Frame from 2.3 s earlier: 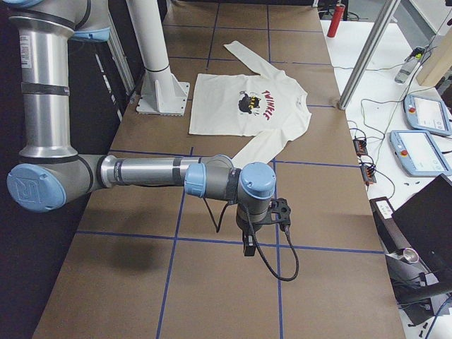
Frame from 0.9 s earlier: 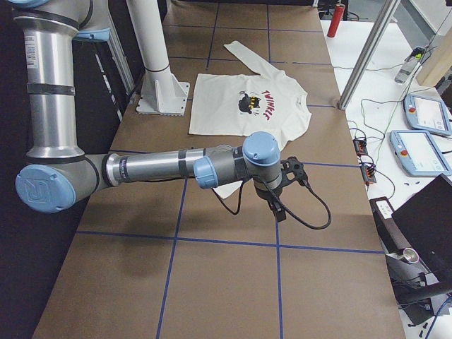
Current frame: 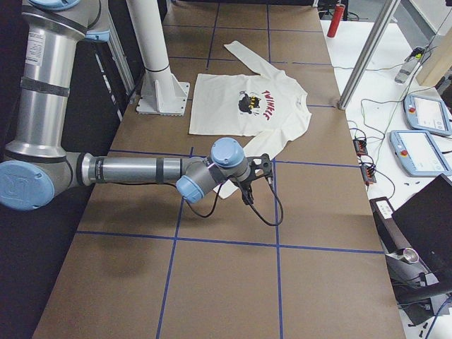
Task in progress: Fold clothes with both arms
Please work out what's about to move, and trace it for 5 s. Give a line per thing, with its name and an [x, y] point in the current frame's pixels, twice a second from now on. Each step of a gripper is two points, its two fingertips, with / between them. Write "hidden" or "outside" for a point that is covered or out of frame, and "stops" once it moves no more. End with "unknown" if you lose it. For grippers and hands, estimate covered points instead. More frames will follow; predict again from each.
robot's right gripper: [243, 177]/[245, 197] [233, 181]/[232, 196] [228, 185]/[226, 196] [226, 186]/[224, 197] [224, 191]/[222, 201] [224, 193]/[222, 202] [226, 192]/[226, 192] [235, 169]/[234, 169] [259, 127]/[259, 127] [279, 78]/[279, 78] [283, 59]/[283, 59]

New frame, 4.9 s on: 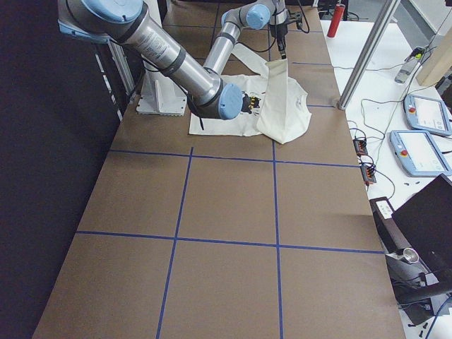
robot's left gripper: outside outside outside outside outside [267, 13]/[258, 17] [251, 26]/[242, 31] [241, 38]/[231, 43] [234, 42]/[223, 46] stops
robot's right gripper: [284, 59]/[284, 59] [275, 65]/[275, 65] [273, 60]/[273, 61] [277, 52]/[274, 61] [289, 53]/[286, 63] [301, 76]/[303, 88] [302, 110]/[309, 125] [286, 135]/[293, 151] [282, 139]/[288, 156] stops

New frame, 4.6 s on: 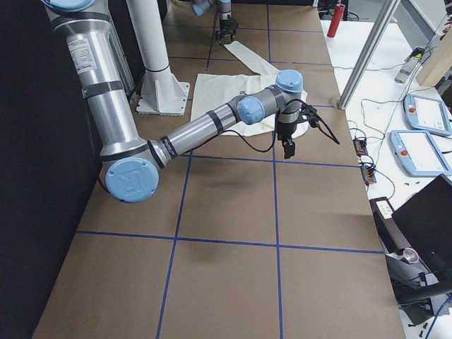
robot's left gripper: [232, 42]/[222, 47] [233, 42]/[223, 47] [233, 43]/[222, 47] [231, 45]/[226, 47] [233, 45]/[233, 45] [247, 40]/[246, 40] [268, 35]/[268, 35] [285, 37]/[285, 37] [290, 57]/[290, 57] [283, 79]/[282, 80] [276, 94]/[275, 97]

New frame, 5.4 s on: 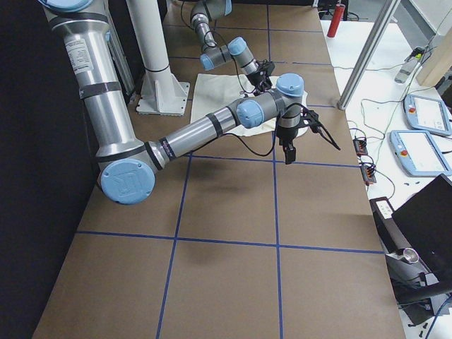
robot's left gripper: [273, 98]/[269, 105] [276, 90]/[270, 98] [287, 69]/[280, 77] [297, 48]/[289, 56] [300, 38]/[291, 47] stops
robot's right gripper: [282, 145]/[288, 163] [282, 139]/[290, 156] [283, 120]/[289, 136] [279, 107]/[285, 119] [273, 99]/[281, 107] [272, 98]/[278, 102] [272, 101]/[278, 103] [272, 102]/[277, 104] [271, 105]/[276, 107] [274, 107]/[274, 107] [273, 116]/[273, 116]

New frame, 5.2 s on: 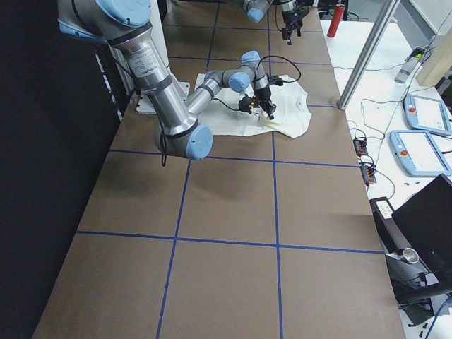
robot's left gripper: [299, 37]/[290, 46] [299, 38]/[290, 46] [295, 37]/[287, 45] [270, 42]/[265, 47] [245, 50]/[242, 55] [217, 63]/[217, 68] [200, 72]/[200, 75] stops
robot's right gripper: [271, 121]/[271, 121] [273, 126]/[273, 126] [271, 117]/[277, 125] [263, 101]/[265, 114] [235, 100]/[230, 115] [212, 102]/[206, 117] [204, 107]/[198, 122] stops

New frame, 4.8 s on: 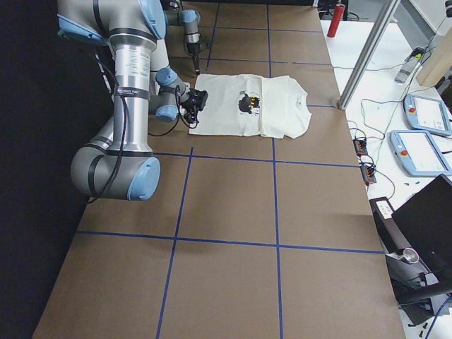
robot's left gripper: [199, 73]/[199, 76] [199, 73]/[199, 75] [200, 73]/[200, 76] [200, 73]/[200, 76] [200, 74]/[200, 76] [200, 74]/[200, 77] [200, 76]/[200, 77] [201, 77]/[201, 77] [204, 76]/[204, 76] [207, 75]/[207, 75] [209, 74]/[209, 74]
robot's right gripper: [204, 106]/[199, 122] [205, 106]/[199, 122] [205, 106]/[199, 122] [205, 106]/[199, 122] [205, 107]/[199, 122] [205, 107]/[199, 122] [205, 107]/[199, 122] [205, 107]/[199, 123] [203, 113]/[196, 128] [200, 124]/[193, 135] [199, 126]/[193, 134]

